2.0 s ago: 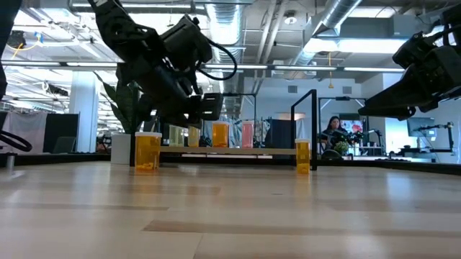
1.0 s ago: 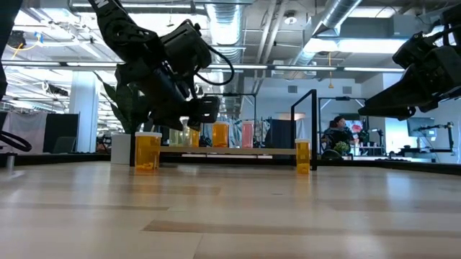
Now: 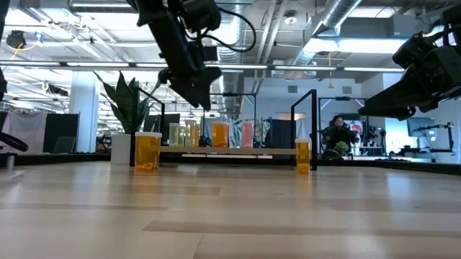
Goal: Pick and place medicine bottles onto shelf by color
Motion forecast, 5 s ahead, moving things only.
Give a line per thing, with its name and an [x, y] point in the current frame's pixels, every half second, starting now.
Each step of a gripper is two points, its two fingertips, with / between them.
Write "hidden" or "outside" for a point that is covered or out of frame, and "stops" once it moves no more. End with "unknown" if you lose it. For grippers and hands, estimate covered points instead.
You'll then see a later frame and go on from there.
pale green pill bottle: [190, 133] [190, 133] [190, 133] [190, 133] [190, 133] [190, 133] [182, 133] [173, 130] [170, 125] [148, 127] [110, 134]
robot's left gripper: [197, 107]/[208, 110] [198, 116]/[196, 119] [197, 116]/[194, 120] [194, 126]/[192, 130] [193, 127]/[192, 130] [192, 128]/[192, 129] [180, 131]/[180, 132] [175, 124]/[175, 125] [161, 123]/[160, 124] [160, 118]/[157, 119] [96, 109]/[93, 109]

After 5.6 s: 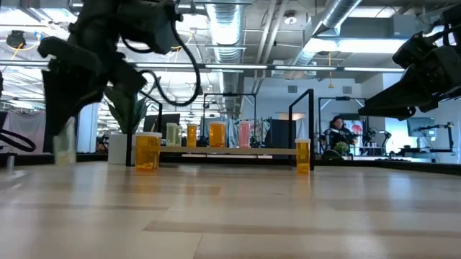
pale green pill bottle: [65, 141] [55, 148] [55, 150] [56, 150] [56, 150] [57, 147] [101, 122] [141, 119] [156, 124] [160, 130] [163, 133]
robot's left gripper: [60, 134]/[56, 133] [43, 144]/[42, 144] [48, 145]/[48, 146] [57, 142]/[58, 143] [55, 139]/[57, 141] [57, 140]/[58, 141] [96, 109]/[96, 110] [143, 107]/[142, 107] [155, 117]/[152, 118] [164, 119]/[160, 120] [162, 126]/[158, 127]

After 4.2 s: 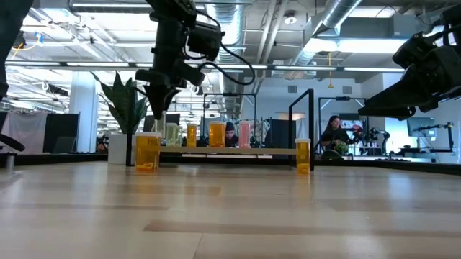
pale green pill bottle: [159, 126] [160, 132] [164, 133] stops
robot's left gripper: [161, 117]/[158, 118] [162, 125]/[159, 126] [166, 127]/[162, 128] [167, 127]/[163, 129] [167, 127]/[162, 129] [185, 110]/[183, 112] [233, 93]/[234, 94] [293, 86]/[299, 88] [313, 113]/[324, 116] [303, 136]/[314, 138] [300, 140]/[310, 142]

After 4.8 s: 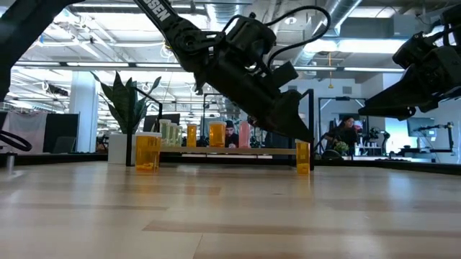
slim orange pill bottle: [303, 156] [303, 156] [303, 156] [303, 156] [303, 156] [302, 154] [289, 142] [242, 125] [206, 122] [191, 127] [185, 130]
robot's left gripper: [301, 138]/[312, 140] [307, 155]/[318, 157] [307, 154]/[318, 156] [300, 148]/[311, 150] [300, 143]/[311, 145] [303, 145]/[307, 146] [294, 130]/[299, 129] [245, 117]/[249, 117] [201, 117]/[208, 117] [185, 119]/[193, 120] [183, 122]/[191, 123]

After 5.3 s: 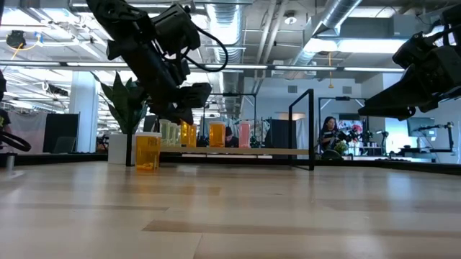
robot's left gripper: [183, 123]/[191, 123] [184, 124]/[192, 124] [183, 124]/[192, 125] [184, 124]/[194, 125] [186, 124]/[195, 125] [188, 125]/[198, 125] [185, 125]/[196, 125] [189, 111]/[203, 111] [199, 90]/[212, 86] [178, 105]/[195, 97] [169, 103]/[188, 94]

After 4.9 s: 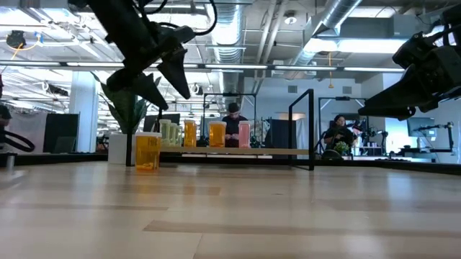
wide orange pill bottle: [148, 152] [148, 152] [148, 152] [146, 152] [145, 152] [157, 144] [184, 128] [208, 124] [216, 125] stops
robot's left gripper: [169, 108]/[189, 98] [155, 103]/[173, 97] [149, 127]/[168, 128] [138, 137]/[159, 139] [137, 143]/[158, 146] [148, 141]/[163, 141] [179, 119]/[194, 116] [207, 117]/[221, 117] [212, 119]/[223, 120] [212, 121]/[221, 122] [215, 122]/[223, 123]

